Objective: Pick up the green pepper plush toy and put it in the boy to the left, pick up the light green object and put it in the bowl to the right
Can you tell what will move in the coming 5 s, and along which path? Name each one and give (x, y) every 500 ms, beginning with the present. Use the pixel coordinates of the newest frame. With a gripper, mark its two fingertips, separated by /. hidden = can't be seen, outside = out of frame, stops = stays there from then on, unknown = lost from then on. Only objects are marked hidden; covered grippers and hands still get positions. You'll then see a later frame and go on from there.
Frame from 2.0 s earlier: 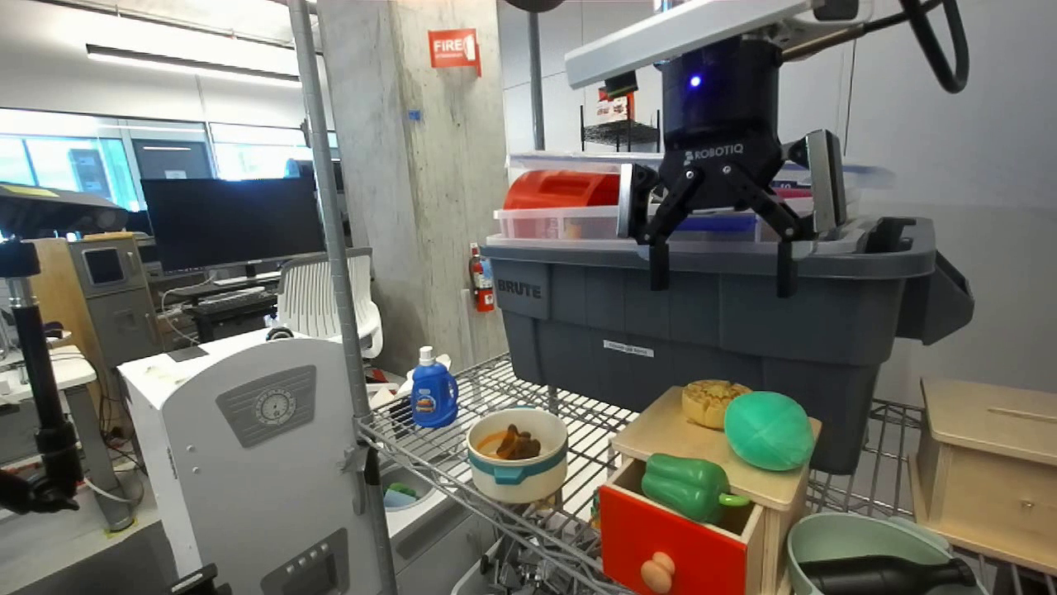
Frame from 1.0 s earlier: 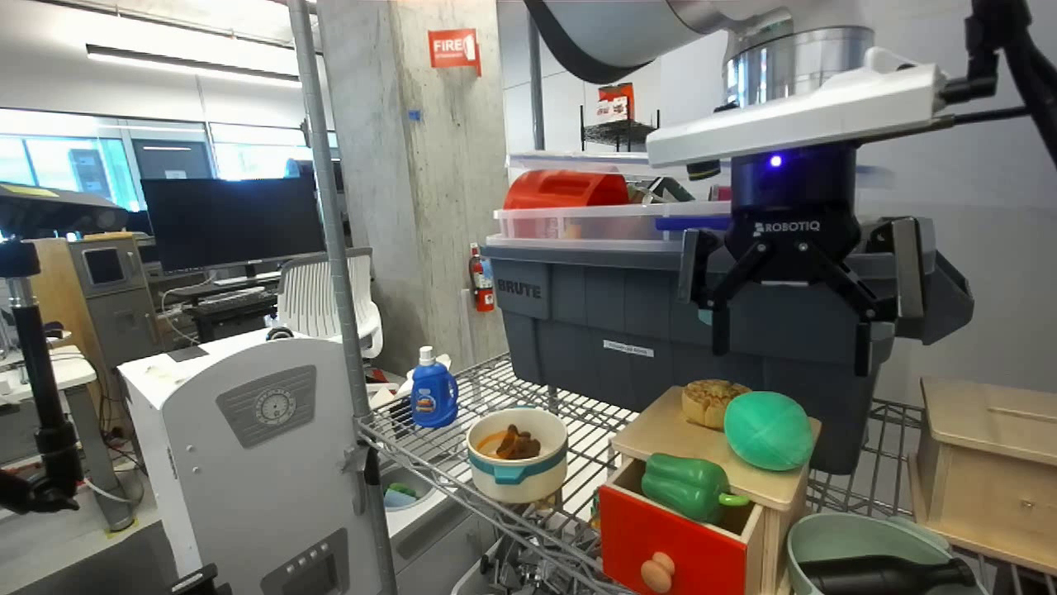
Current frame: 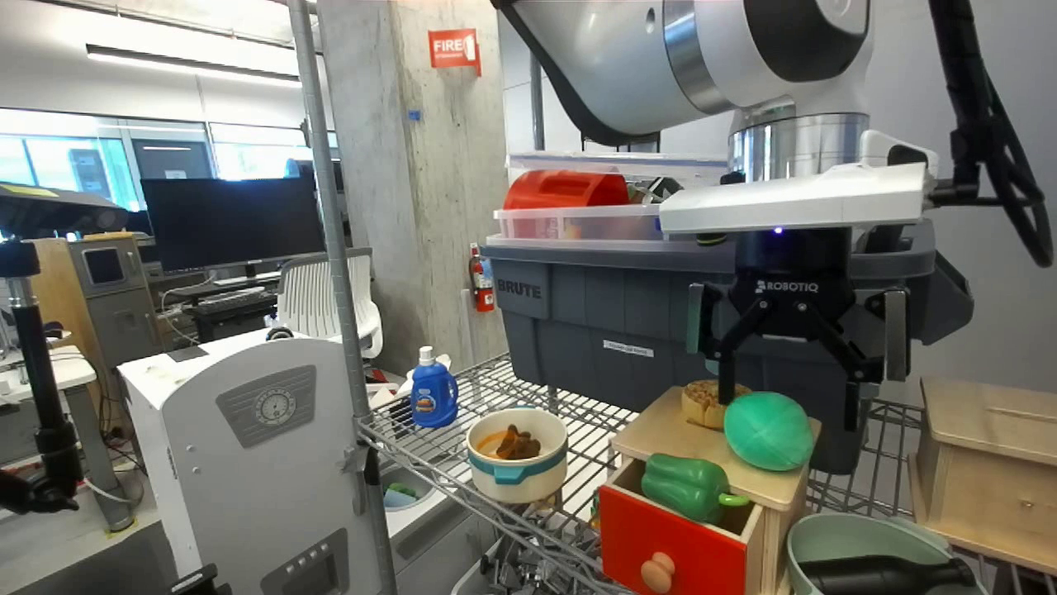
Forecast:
light green plush ball: (768, 431) (774, 431) (780, 430) (805, 442) (832, 458) (843, 470) (856, 486) (865, 501) (864, 505) (878, 511) (889, 547)
gripper: (845, 427)/(728, 403) (806, 435)/(755, 424) (784, 427)/(760, 422) (810, 440)/(783, 433) (850, 465)/(818, 456) (850, 467)/(819, 459) (897, 494)/(861, 483) (877, 502)/(844, 492) (858, 505)/(827, 495) (898, 516)/(864, 505) (941, 516)/(833, 483)

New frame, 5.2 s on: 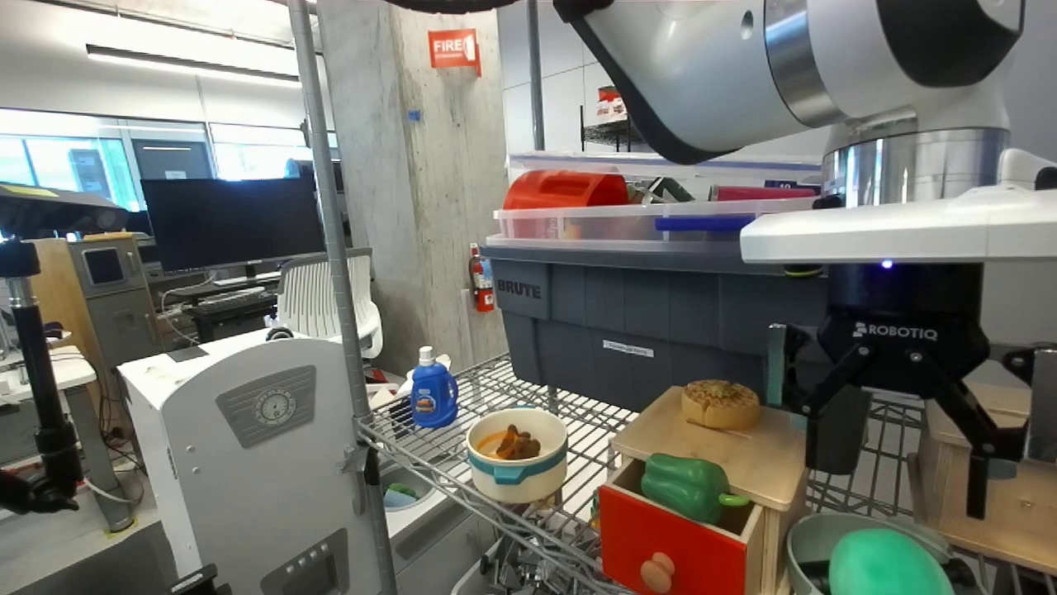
gripper: (962, 512)/(820, 470) (972, 500)/(808, 455) (952, 483)/(796, 443) (935, 473)/(785, 436) (806, 407)/(691, 390) (740, 409)/(638, 394) (702, 407)/(608, 396) (685, 407)/(594, 397) (661, 401)/(574, 392) (602, 385)/(526, 379) (596, 399)/(520, 393)

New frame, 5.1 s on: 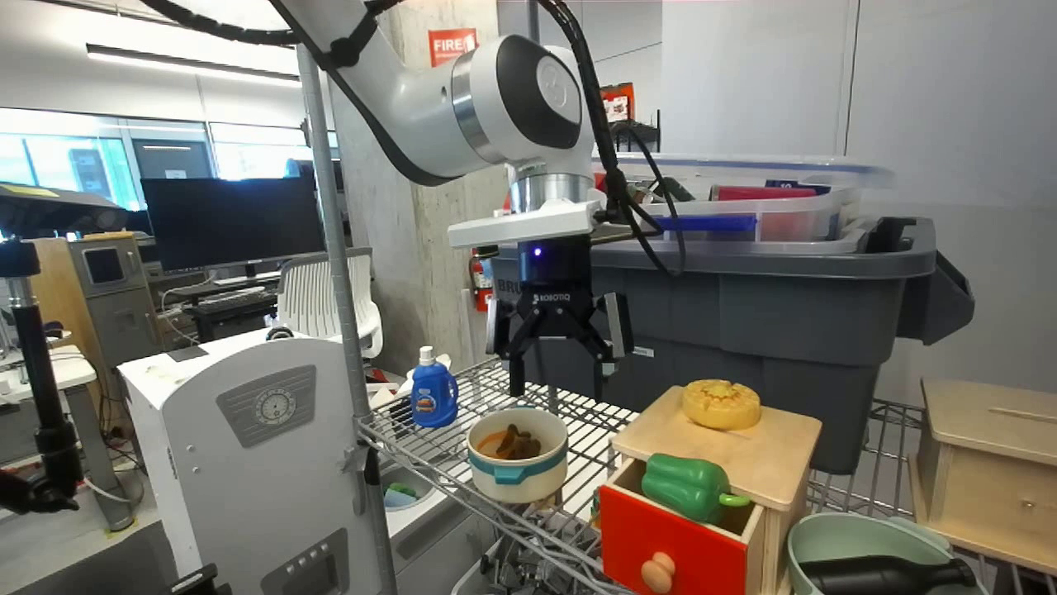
gripper: (597, 401)/(519, 396) (604, 400)/(524, 403) (584, 404)/(508, 406) (567, 417)/(493, 414) (580, 427)/(503, 423) (582, 446)/(504, 442) stops

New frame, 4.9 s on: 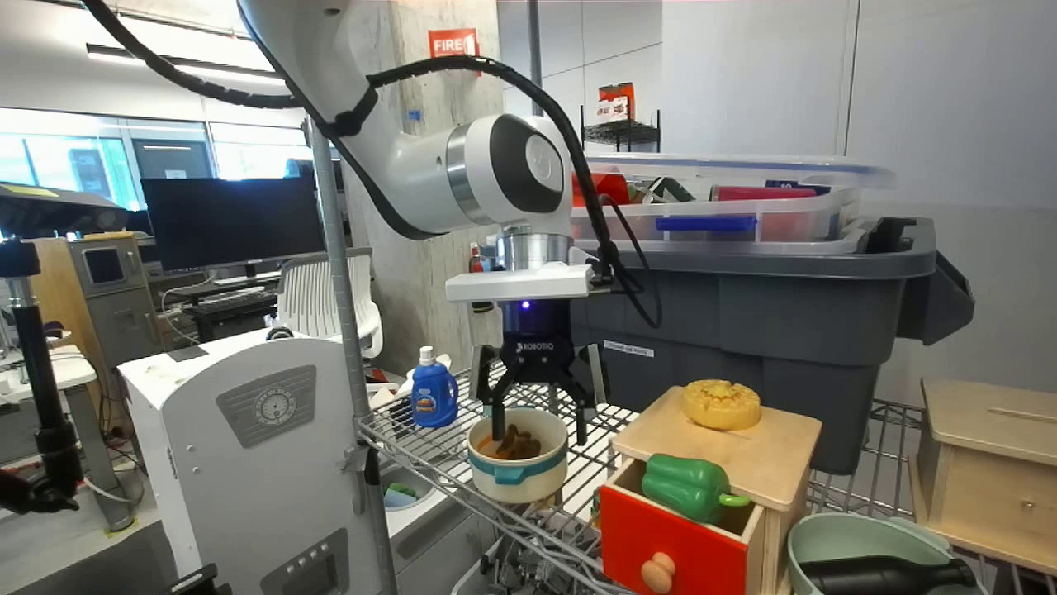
gripper: (577, 444)/(501, 440) (568, 460)/(494, 455) (571, 454)/(497, 451) (571, 455)/(498, 452) (588, 459)/(513, 456) (593, 467)/(518, 464) (590, 455)/(515, 453) (591, 437)/(514, 436) (588, 414)/(510, 416) (601, 411)/(520, 412) (627, 398)/(543, 399)

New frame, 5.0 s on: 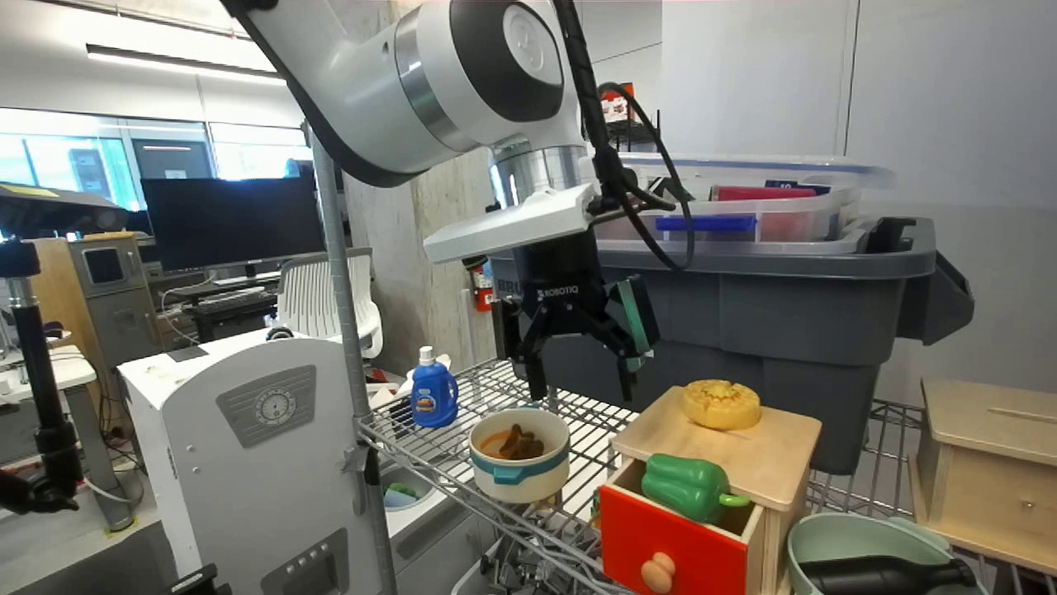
gripper: (627, 398)/(543, 399) (641, 419)/(551, 414) (669, 446)/(568, 434) (687, 435)/(579, 422) (706, 396)/(599, 390) (721, 395)/(614, 390) (720, 434)/(613, 423) (744, 442)/(631, 428) (749, 458)/(638, 440) (736, 474)/(632, 455) (715, 483)/(618, 466)

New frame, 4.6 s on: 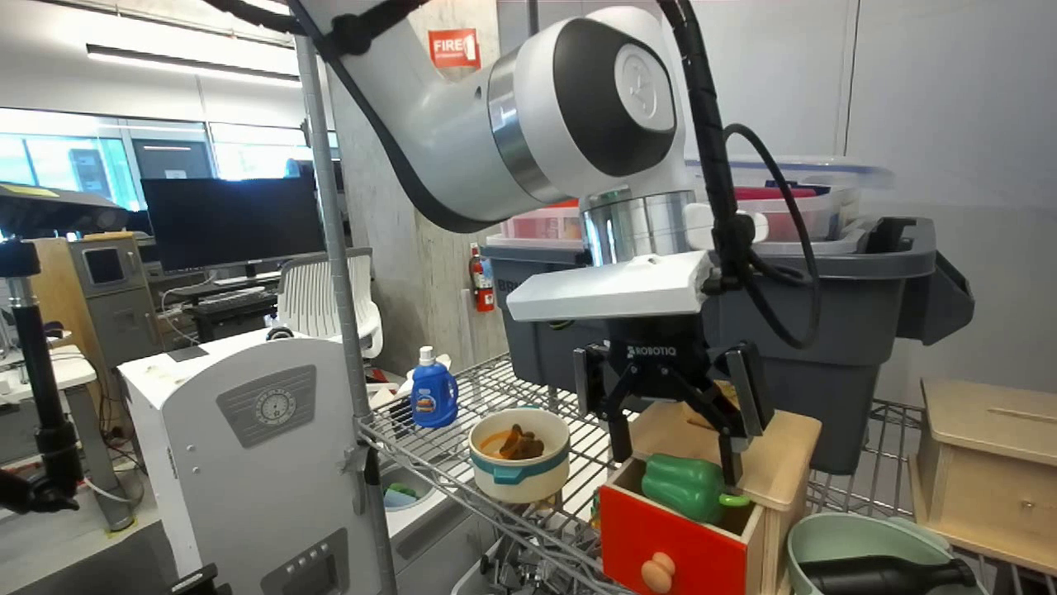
green pepper toy: (689, 488) (676, 484) (668, 478) (662, 474) (664, 476) (663, 477) (651, 470) stops
gripper: (728, 479)/(626, 461) (715, 482)/(619, 465) (715, 482)/(621, 465) (700, 478)/(632, 466) (703, 476)/(628, 463) (711, 468)/(616, 453) (676, 453)/(586, 441) (648, 430)/(559, 421) (640, 429)/(550, 418) (656, 426)/(560, 412) (667, 412)/(573, 398)

